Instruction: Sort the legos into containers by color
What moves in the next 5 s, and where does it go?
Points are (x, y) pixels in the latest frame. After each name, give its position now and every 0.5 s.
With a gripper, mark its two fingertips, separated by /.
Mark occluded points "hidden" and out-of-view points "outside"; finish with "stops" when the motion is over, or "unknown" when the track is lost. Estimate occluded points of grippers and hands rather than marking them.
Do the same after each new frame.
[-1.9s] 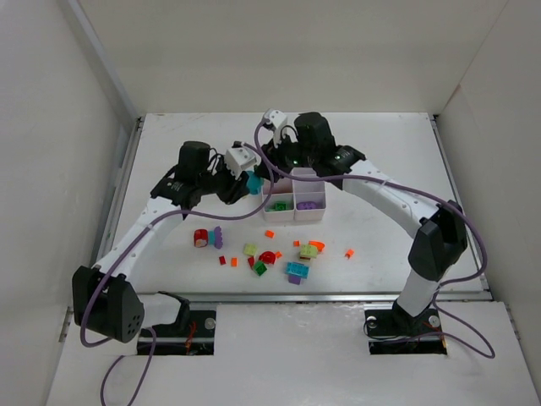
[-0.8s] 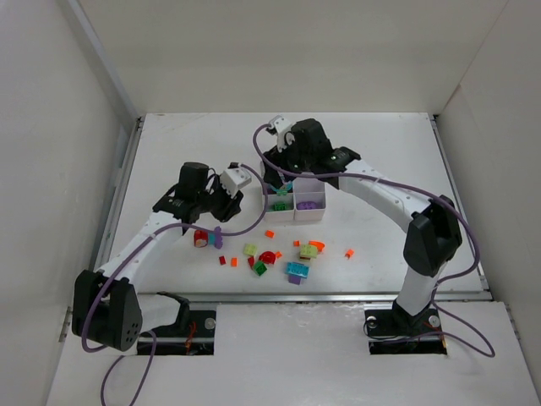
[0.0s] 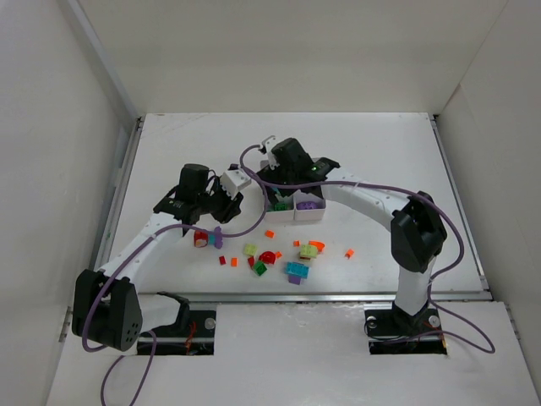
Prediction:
teal rounded printed lego: (275, 188) (270, 183) (270, 181) (270, 179) (263, 182) (243, 201) (237, 214) stops
green flat lego: (277, 195) (271, 191) (272, 189) (273, 188) (266, 190) (245, 208) (244, 219) stops
robot's left gripper: (235, 203)/(240, 210) (235, 203)/(240, 210) (235, 204)/(240, 211) (235, 204)/(240, 211) (229, 202)/(235, 209) (227, 202)/(232, 209) (233, 197)/(238, 204) (265, 165)/(269, 173) (304, 166)/(307, 173) (306, 156)/(311, 163) (304, 158)/(309, 165)
robot's right gripper: (269, 196)/(290, 180) (274, 185)/(280, 181) (274, 182)/(276, 181) (277, 181)/(277, 181) (254, 177)/(254, 177) (238, 196)/(240, 195) (238, 193)/(251, 177) (327, 131)/(354, 130) (360, 148)/(390, 151) (375, 147)/(406, 151) (373, 148)/(404, 151)

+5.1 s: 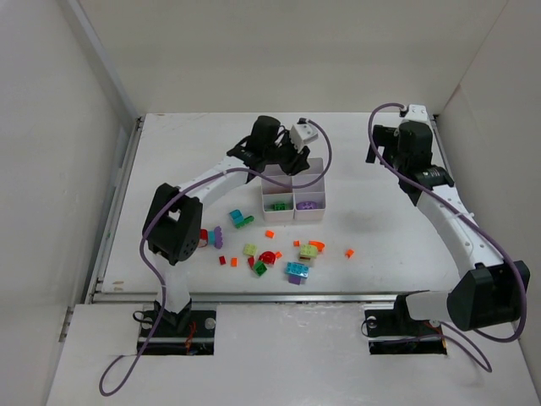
teal rounded printed lego: (237, 217) (237, 217) (237, 217) (237, 217) (237, 217) (237, 217) (237, 217) (237, 216) (237, 213) (237, 156) (240, 164)
green flat lego: (244, 222) (244, 222) (244, 222) (244, 222) (244, 222) (244, 222) (244, 222) (243, 221) (242, 219) (241, 166) (244, 176)
robot's left gripper: (305, 158)/(310, 165) (311, 163)/(315, 170) (308, 174)/(311, 181) (306, 169)/(314, 191) (241, 134)/(263, 148) (158, 178)/(188, 173) (156, 185)/(185, 178) (157, 184)/(186, 178) (160, 183)/(190, 178) (185, 164)/(213, 177) (225, 141)/(244, 171)
robot's right gripper: (373, 148)/(403, 151) (372, 148)/(402, 151) (372, 149)/(402, 152) (367, 150)/(398, 151) (307, 146)/(335, 132) (228, 208)/(244, 185) (228, 220)/(244, 201) (231, 221)/(241, 209) (231, 219)/(237, 212) (242, 140)/(245, 136) (249, 167)/(243, 161)

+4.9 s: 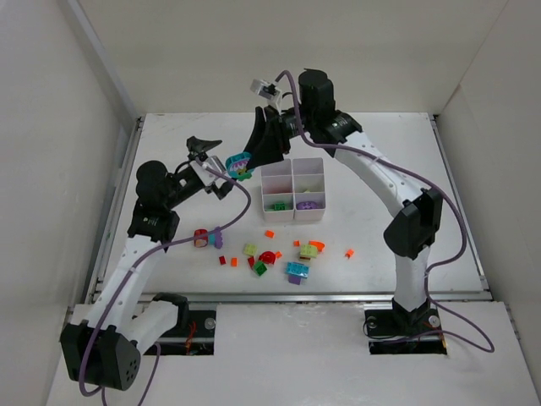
teal rounded printed lego: (239, 163) (243, 167) (242, 167) (244, 156) (285, 160) (307, 166) (310, 166) (310, 165) (310, 166) hidden hidden
green flat lego: (243, 175) (248, 179) (246, 180) (240, 182) (234, 184) stops
robot's left gripper: (222, 141)/(242, 170) (243, 153)/(251, 177) (244, 165)/(248, 175) (243, 183)/(246, 191) (233, 185)/(235, 188) (231, 188)/(234, 190) (232, 189)/(235, 192) stops
robot's right gripper: (246, 166)/(241, 160) (251, 170)/(245, 163) (249, 171)/(243, 164) (238, 145)/(239, 139) (283, 146)/(291, 144) (307, 168)/(316, 166) (309, 166)/(319, 164) (311, 165)/(321, 163) (311, 165)/(321, 163) (308, 162)/(315, 155) (305, 173)/(307, 163)

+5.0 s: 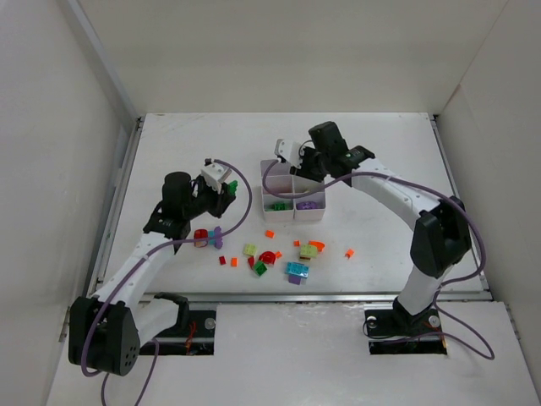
robot's right gripper: (305, 173)/(307, 163) (304, 172)/(306, 162) (304, 172)/(306, 162) (305, 172)/(306, 161) (308, 170)/(310, 159) (309, 178)/(311, 157) (344, 193)/(344, 173) (345, 201)/(343, 181) (345, 200)/(343, 180) (346, 200)/(345, 180) (348, 191)/(348, 171)

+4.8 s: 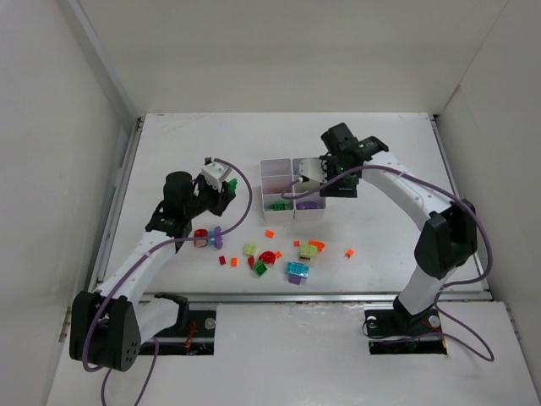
green flat lego: (232, 185) (239, 179) (271, 174) (288, 183) (288, 191) (280, 194) (273, 196) (270, 192) (271, 185) (276, 176) (281, 166)
robot's left gripper: (231, 191)/(234, 193) (234, 188)/(237, 191) (269, 174)/(270, 177) (293, 191)/(293, 195) (292, 191)/(292, 195) (284, 197)/(284, 201) (272, 200)/(273, 204) (266, 198)/(267, 201) (266, 188)/(268, 192) (271, 181)/(273, 184) (278, 170)/(280, 173)
robot's right gripper: (346, 194)/(346, 174) (342, 184)/(345, 163) (343, 153)/(357, 132) (353, 158)/(369, 139) (356, 156)/(373, 136) (356, 157)/(374, 137) (355, 157)/(372, 137) (346, 164)/(361, 143) (341, 167)/(355, 145) (340, 168)/(354, 147) (332, 153)/(347, 133)

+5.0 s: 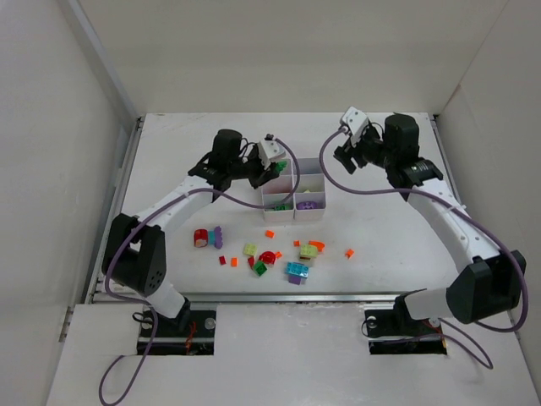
green flat lego: (281, 166) (283, 162) (283, 161) (283, 161) (283, 163) (280, 166) (277, 168) (274, 169) (271, 170) (272, 186) (277, 200)
robot's left gripper: (278, 171)/(279, 174) (281, 165)/(283, 168) (282, 166)/(283, 169) (282, 166)/(283, 170) (282, 168)/(283, 171) (278, 173)/(280, 175) (276, 173)/(278, 177) (265, 170)/(266, 173) (265, 172)/(266, 176) (271, 187)/(272, 191) (272, 200)/(272, 204)
robot's right gripper: (333, 155)/(348, 135) (330, 148)/(345, 129) (328, 146)/(343, 128) (328, 146)/(343, 128) (329, 146)/(343, 128) (329, 146)/(344, 128) (331, 147)/(346, 128) (331, 149)/(346, 131) (331, 150)/(346, 131) (327, 154)/(341, 135) (323, 159)/(337, 140)

